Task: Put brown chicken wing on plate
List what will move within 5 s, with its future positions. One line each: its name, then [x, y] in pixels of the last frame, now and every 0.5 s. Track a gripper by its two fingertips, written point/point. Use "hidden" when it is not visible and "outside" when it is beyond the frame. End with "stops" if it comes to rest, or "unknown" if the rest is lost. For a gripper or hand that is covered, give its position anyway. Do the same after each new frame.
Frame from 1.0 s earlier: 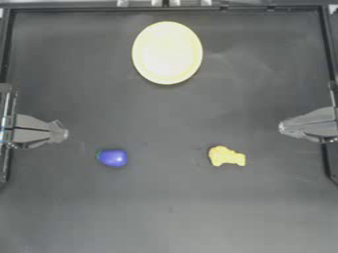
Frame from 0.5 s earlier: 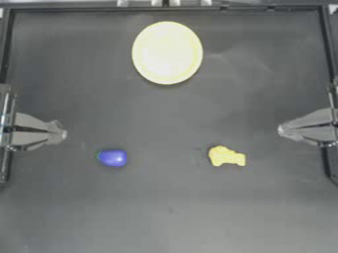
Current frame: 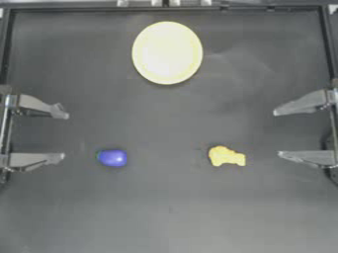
brown chicken wing: [227, 156] [227, 156] [227, 156] [227, 156] [227, 156] [221, 143] [212, 121] [202, 99] [189, 73] [173, 46] [168, 41]
left gripper: [68, 116]/[64, 156] [69, 116]/[65, 155] [70, 115]/[66, 155] [70, 114]/[67, 154] [70, 113]/[67, 153] [71, 112]/[69, 152] [74, 112]/[71, 152] [76, 112]/[74, 151] [79, 113]/[78, 151] [85, 114]/[83, 152] [86, 113]/[84, 151]
right gripper: [274, 113]/[279, 154] [248, 113]/[250, 150] [229, 118]/[230, 151] [222, 127]/[223, 158] [215, 136]/[216, 166] [208, 129]/[209, 156] [203, 112]/[202, 132] [197, 95]/[195, 109] [185, 72]/[182, 82] [168, 43]/[165, 53] [162, 37]/[159, 47]

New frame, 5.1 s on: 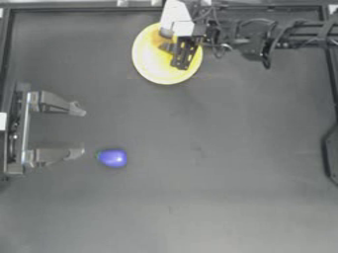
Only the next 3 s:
brown chicken wing: [168, 41] [168, 45] [170, 49] stops
right gripper: [162, 37]/[158, 47] [162, 41]/[158, 51] [161, 38]/[155, 57] [161, 30]/[154, 57] [170, 38]/[163, 71] [185, 66]/[180, 101] [192, 86]/[189, 121]

